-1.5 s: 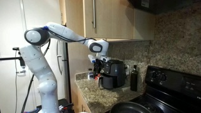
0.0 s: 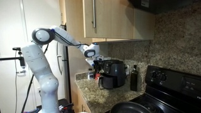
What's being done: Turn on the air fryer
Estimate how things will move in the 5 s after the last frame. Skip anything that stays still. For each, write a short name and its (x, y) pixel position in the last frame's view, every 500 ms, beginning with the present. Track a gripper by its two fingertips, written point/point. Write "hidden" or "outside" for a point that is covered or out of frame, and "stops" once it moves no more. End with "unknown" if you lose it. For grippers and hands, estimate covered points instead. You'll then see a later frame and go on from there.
black robot gripper: (101, 73)/(102, 72) (103, 71)/(104, 70) (104, 70)/(105, 69) (105, 70)/(106, 69) (106, 70)/(107, 69) (107, 70)/(108, 70) (108, 71)/(108, 70) (108, 71)/(109, 70) (108, 71)/(109, 70) (107, 71)/(108, 71) (106, 72)/(107, 71)

